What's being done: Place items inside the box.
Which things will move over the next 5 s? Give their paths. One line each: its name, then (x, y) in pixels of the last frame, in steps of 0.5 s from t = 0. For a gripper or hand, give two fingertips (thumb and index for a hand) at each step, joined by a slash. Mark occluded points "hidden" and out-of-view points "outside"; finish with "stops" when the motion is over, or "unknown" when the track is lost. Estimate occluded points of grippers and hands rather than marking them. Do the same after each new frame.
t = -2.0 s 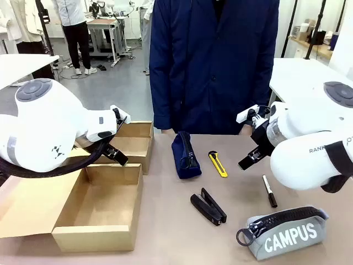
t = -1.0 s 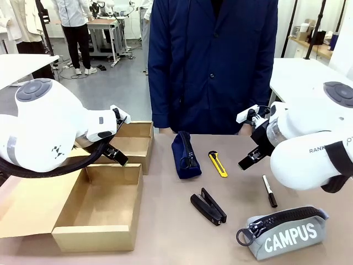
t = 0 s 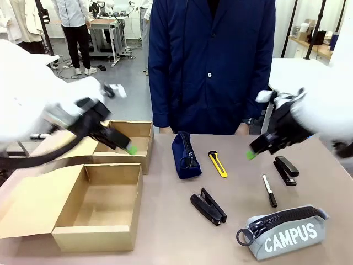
black stapler: (286, 170) (286, 170) (286, 170) (286, 170) (286, 170) (286, 170) (282, 165) (250, 137) (200, 110) (142, 124) (116, 142)
hand on the left: (173, 136)/(168, 144) (173, 136)/(168, 144) (173, 137)/(168, 144) (173, 137)/(168, 145) (172, 137)/(167, 145) (171, 137)/(167, 145) (171, 135)/(166, 143) (186, 118)/(184, 127) (189, 103)/(186, 114) (147, 124)/(136, 134) (126, 135)/(110, 141)
hand on the right: (234, 136)/(239, 144) (234, 136)/(239, 144) (235, 136)/(239, 144) (235, 136)/(240, 144) (236, 129)/(236, 137) (262, 152)/(269, 162) (279, 166)/(291, 175) (246, 137)/(255, 144) (204, 101)/(206, 111) (209, 114)/(211, 120) (225, 134)/(229, 138)
robot's left gripper: (136, 153)/(119, 147) (47, 104)/(53, 119) outside/(5, 130) stops
robot's right gripper: (270, 152)/(249, 155) (347, 139)/(342, 116) outside outside outside outside outside outside outside (312, 148)/(302, 127) (302, 146)/(289, 128)

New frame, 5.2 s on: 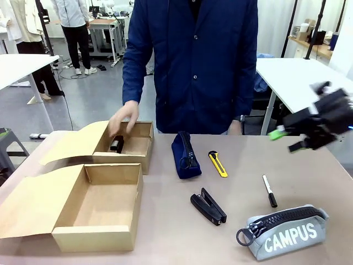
navy blue pencil case: (186, 156) (186, 156) (186, 156) (186, 156) (186, 156) (185, 156) (183, 157) (186, 161) (191, 166) (228, 183) (250, 185)
white marker with black cap: (270, 192) (270, 192) (270, 192) (270, 192) (270, 192) (270, 192) (270, 192) (254, 161) (233, 122) (215, 111) (159, 124)
hand on the left: (128, 132)/(111, 135) (149, 131)/(145, 139) outside outside (165, 136)/(160, 143) (169, 136)/(164, 144) (168, 134)/(164, 142) outside outside (201, 105)/(205, 112) (159, 122)/(156, 126)
hand on the right: (228, 136)/(232, 142) outside outside outside (228, 132)/(231, 137) (238, 142)/(240, 147) (259, 177)/(262, 186) (250, 154)/(252, 161) (232, 117)/(234, 121) (218, 106)/(218, 111) (228, 124)/(230, 130)
robot's right gripper: (289, 149)/(272, 136) (230, 151)/(199, 150) (218, 148)/(188, 148) (206, 143)/(180, 145) (192, 151)/(169, 154) (190, 154)/(174, 155) (187, 155)/(175, 156) (178, 159)/(176, 159) (183, 161)/(181, 161) (230, 180)/(227, 180) (247, 184)/(244, 184)

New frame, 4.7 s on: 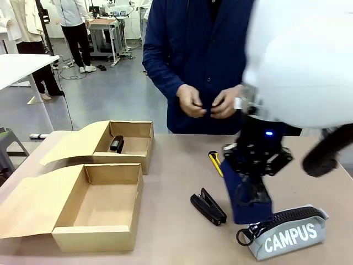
navy blue pencil case: (247, 190) (253, 182) (222, 186) (191, 190) (131, 178) (108, 187) (85, 197) (79, 202) (85, 206) (89, 204) (92, 203)
white marker with black cap: (208, 109) (126, 133) (130, 140) (133, 147) hidden hidden hidden hidden hidden hidden hidden
hand on the left: (201, 105)/(205, 112) (132, 133)/(122, 136) (140, 127)/(130, 132) (149, 120)/(138, 128) outside outside outside outside outside outside outside
hand on the right: (213, 105)/(212, 110) (238, 136)/(242, 143) outside outside (227, 135)/(231, 142) (227, 136)/(231, 143) (229, 136)/(233, 144) (229, 132)/(233, 138) outside outside (212, 169)/(222, 176)
robot's right gripper: (250, 184)/(246, 184) (262, 178)/(259, 177) (314, 184)/(311, 182) (193, 184)/(189, 183) (128, 167)/(125, 165) (119, 179)/(116, 179) (88, 187)/(85, 186) (80, 194)/(77, 194) (91, 205)/(88, 204) (105, 206)/(76, 202) (104, 205)/(75, 202)

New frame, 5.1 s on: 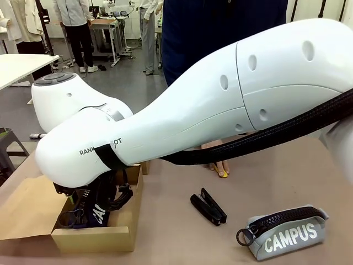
yellow utility knife: (218, 164) (215, 158) (177, 124) hidden (125, 144) (128, 148) stops
hand on the left: outside outside (179, 123)/(178, 130) outside (133, 141)/(127, 148) (149, 127)/(140, 132) (172, 113)/(167, 117) outside outside outside outside
hand on the right: (212, 169)/(222, 176) (209, 165)/(218, 170) (247, 136)/(251, 142) (244, 136)/(249, 143) outside outside (228, 135)/(233, 142) (221, 135)/(226, 142) (226, 136)/(230, 143) (227, 136)/(231, 143) (217, 132)/(220, 137)
robot's right gripper: (103, 206)/(76, 203) (104, 204)/(72, 200) (105, 208)/(63, 210) (156, 210)/(110, 212) (201, 195)/(172, 174) (223, 181)/(210, 152) (247, 166)/(236, 137) (350, 162)/outside outside outside outside

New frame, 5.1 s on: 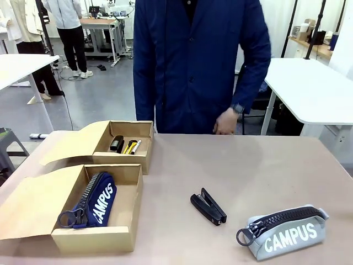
gray pencil case: (286, 232) (286, 232) (286, 231) (272, 205) (237, 150) (206, 119) (176, 112) (136, 123) (134, 141) stops
hand on the left: outside (160, 135)/(156, 142) (160, 133)/(156, 141) (161, 132)/(157, 139) (168, 124)/(163, 133) (180, 103)/(176, 115) (169, 95)/(164, 100) (136, 110)/(126, 108) (140, 133)/(129, 133) (147, 130)/(135, 135) (159, 113)/(156, 118)
hand on the right: (215, 131)/(217, 135) (233, 156)/(241, 168) (262, 188)/(274, 202) (270, 184)/(283, 196) (240, 132)/(245, 142) (209, 104)/(207, 114) (202, 102)/(199, 109) (212, 113)/(212, 119) outside outside outside
robot's right gripper: outside (337, 158)/(337, 130) outside outside outside (318, 176)/(302, 153) (249, 182)/(222, 179) (249, 183)/(222, 180) (225, 190)/(192, 189) (228, 189)/(195, 187) (223, 188)/(192, 190)

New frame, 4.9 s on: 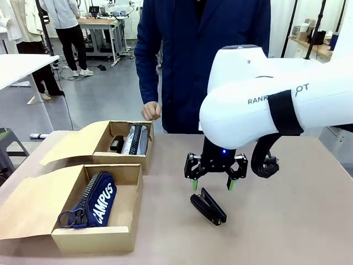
black stapler: (209, 207) (209, 207) (209, 207) (209, 207) (209, 207) (209, 207) (209, 207) (228, 200) (252, 191) (261, 184) (248, 182)
cardboard box with hinged lid: (105, 145) (105, 145) (105, 145) (105, 145) (105, 145) (105, 145) (105, 145) (110, 142) (117, 139) (122, 139) (123, 143)
hand on the left: (159, 113)/(156, 118) outside outside outside outside outside (148, 124)/(143, 131) (136, 107)/(130, 117) (122, 87)/(114, 100) (121, 84)/(113, 96) (142, 108)/(135, 113)
hand on the right: outside outside outside outside outside outside (170, 110)/(167, 119) (147, 105)/(141, 119) (118, 99)/(108, 118) (109, 106)/(100, 125) (131, 132)/(131, 143)
robot's right gripper: (226, 189)/(194, 188) (220, 186)/(195, 196) (222, 189)/(198, 202) (219, 210)/(197, 223) (217, 208)/(194, 220) (215, 207)/(198, 216) (213, 207)/(203, 213) (215, 206)/(204, 209) (263, 206)/(248, 201) (271, 187)/(255, 178) (263, 187)/(248, 177)

